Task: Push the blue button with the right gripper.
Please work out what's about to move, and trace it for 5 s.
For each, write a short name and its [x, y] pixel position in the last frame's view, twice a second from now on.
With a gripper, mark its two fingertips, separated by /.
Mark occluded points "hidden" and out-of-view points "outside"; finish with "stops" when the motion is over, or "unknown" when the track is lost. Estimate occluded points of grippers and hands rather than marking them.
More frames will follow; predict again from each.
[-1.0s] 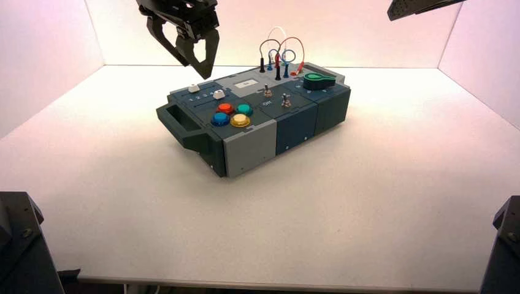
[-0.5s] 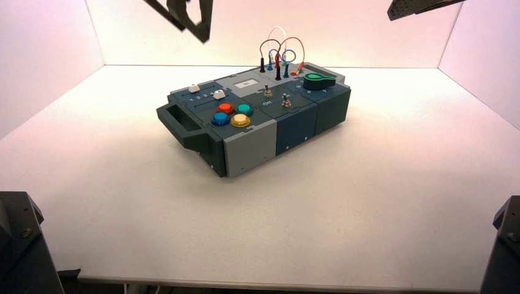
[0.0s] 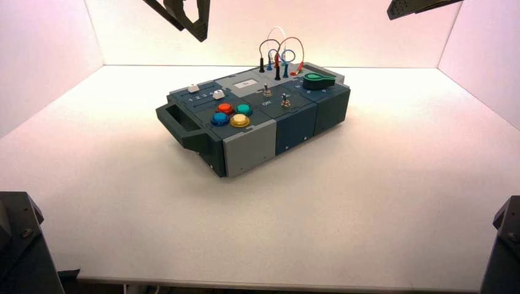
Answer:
robot's left gripper: [171, 16]/[210, 41] [133, 2]/[178, 21] [107, 4]/[155, 20] [90, 4]/[141, 18] [90, 4]/[141, 19] [91, 6]/[142, 20] [91, 6]/[142, 21] [91, 7]/[142, 22] [92, 9]/[143, 23] [99, 15]/[148, 30] [106, 20]/[154, 34]
robot's right gripper: [391, 9]/[449, 1] [350, 33]/[390, 28] [288, 45]/[298, 43] [238, 87]/[238, 87] [225, 99]/[225, 99] [217, 108]/[217, 108] [217, 116]/[217, 116] [221, 117]/[221, 117] [226, 70]/[242, 66] outside [370, 27]/[422, 24]

